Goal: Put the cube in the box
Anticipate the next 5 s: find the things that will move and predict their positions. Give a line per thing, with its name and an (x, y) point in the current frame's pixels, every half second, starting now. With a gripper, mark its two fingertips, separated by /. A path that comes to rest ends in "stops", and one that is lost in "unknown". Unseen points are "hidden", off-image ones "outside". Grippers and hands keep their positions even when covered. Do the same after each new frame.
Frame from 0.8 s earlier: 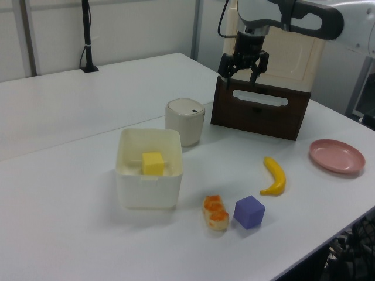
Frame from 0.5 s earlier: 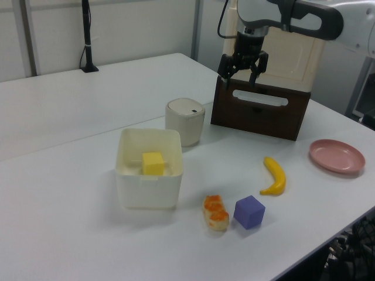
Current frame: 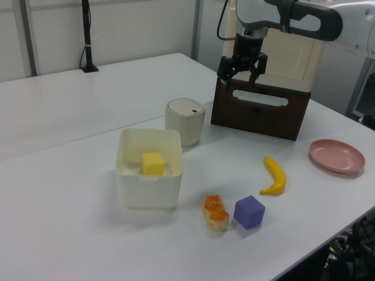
purple cube: (250, 212) (250, 212) (250, 212) (250, 212) (250, 212) (250, 212) (250, 212) (250, 212) (250, 212) (251, 211) (242, 163)
gripper: (250, 87)/(226, 91) (250, 88)/(226, 92) (246, 103)/(223, 109) (251, 117)/(229, 124) (253, 119)/(232, 127) (257, 135)/(237, 144) (254, 161)/(237, 173) (255, 179)/(239, 193) (256, 197)/(240, 212) (254, 205)/(246, 215) (248, 159)/(239, 166)

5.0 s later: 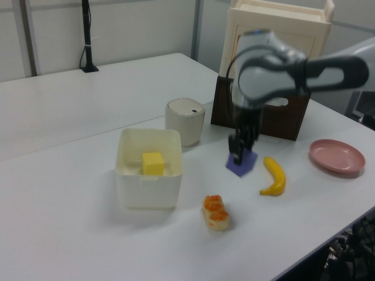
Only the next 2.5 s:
purple cube: (241, 161) (195, 137) (158, 143) (149, 170) (156, 176) (156, 176)
gripper: (247, 157)/(238, 164) (206, 117)/(194, 120) (160, 138)/(146, 141) (157, 141)/(132, 145) (218, 101)/(192, 104) (250, 89)/(225, 92)

